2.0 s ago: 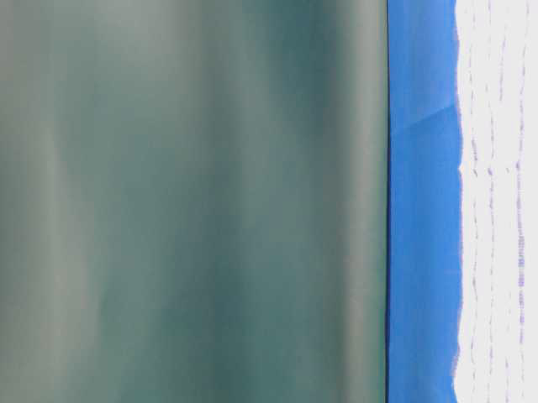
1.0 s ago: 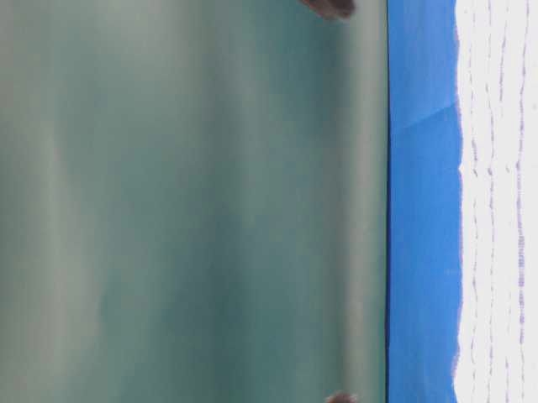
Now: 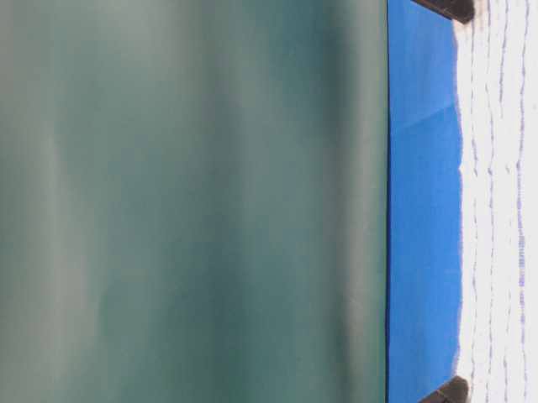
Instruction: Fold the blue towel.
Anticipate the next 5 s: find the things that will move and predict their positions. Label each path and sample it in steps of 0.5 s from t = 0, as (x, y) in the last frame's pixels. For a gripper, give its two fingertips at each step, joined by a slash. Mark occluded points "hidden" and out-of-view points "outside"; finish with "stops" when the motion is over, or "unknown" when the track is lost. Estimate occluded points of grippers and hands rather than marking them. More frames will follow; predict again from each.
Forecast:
white towel with blue stripes: (500, 201) (499, 201) (493, 201) (479, 200) (513, 139) (534, 101) (534, 101) (534, 101) (534, 101) (534, 101) (523, 127)
left gripper: (466, 385)/(459, 380) (465, 383)/(460, 378) (432, 379)/(426, 374) (429, 401)/(424, 401) outside outside outside outside outside outside outside
right gripper: (472, 17)/(465, 21) (467, 16)/(461, 20) (430, 22)/(424, 26) outside outside (536, 17)/(535, 13) outside outside outside outside outside

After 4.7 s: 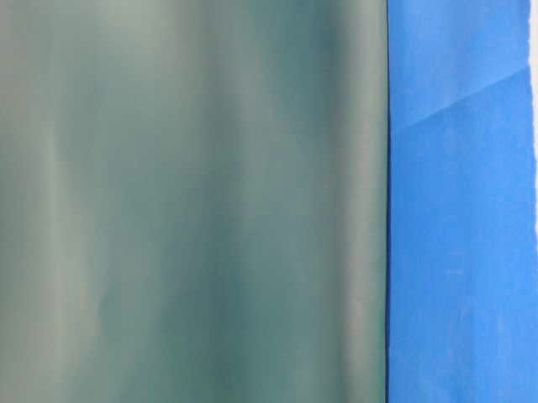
white towel with blue stripes: (534, 101) (514, 146) (495, 190) (480, 195) (455, 209) (445, 146) (438, 60) (448, 81) (462, 130) (472, 162) (481, 186)
left gripper: outside outside outside outside (384, 324)/(374, 314) outside outside outside (519, 67)/(504, 59) (536, 172)/(533, 162) (465, 264)/(454, 244)
right gripper: outside outside outside outside (322, 91)/(317, 96) (310, 87)/(305, 92) (294, 83)/(289, 88) (314, 119)/(309, 124) (344, 165)/(339, 171) (361, 194)/(355, 199) (354, 173)/(348, 178)

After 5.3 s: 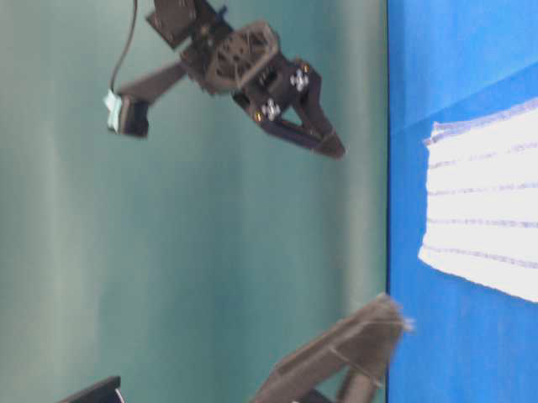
white towel with blue stripes: (487, 201) (487, 201) (487, 201) (487, 201) (487, 201) (486, 201) (486, 201) (473, 200) (471, 202) (487, 201) (510, 202)
left gripper: (406, 324)/(387, 298) (345, 304)/(332, 298) (342, 301)/(331, 294) (394, 270)/(386, 268) (436, 264)/(430, 260) (440, 254)/(435, 249) (440, 254)/(435, 249) (406, 258)/(401, 253) (412, 269)/(405, 264) (459, 290)/(450, 283) (523, 327)/(517, 317)
right gripper: (345, 151)/(339, 157) (350, 99)/(342, 107) (347, 105)/(340, 113) (394, 133)/(388, 140) (443, 144)/(438, 150) (439, 141)/(434, 147) (438, 142)/(433, 148) (408, 145)/(402, 151) (420, 139)/(414, 145) (452, 119)/(443, 128) (520, 85)/(516, 95)

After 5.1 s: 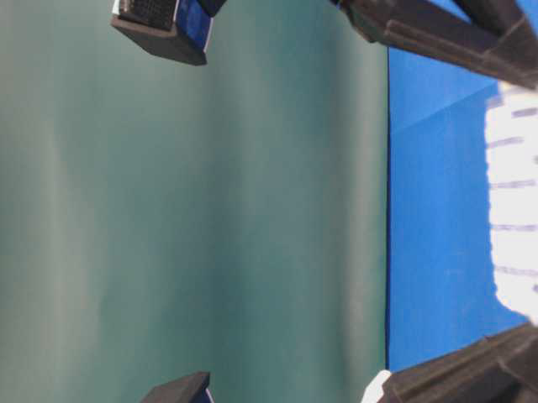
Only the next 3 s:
white towel with blue stripes: (514, 203) (521, 201) (527, 200) stops
right gripper: (536, 77)/(535, 87) (536, 79)/(536, 89) (536, 81)/(536, 91) (375, 35)/(362, 45) outside outside outside

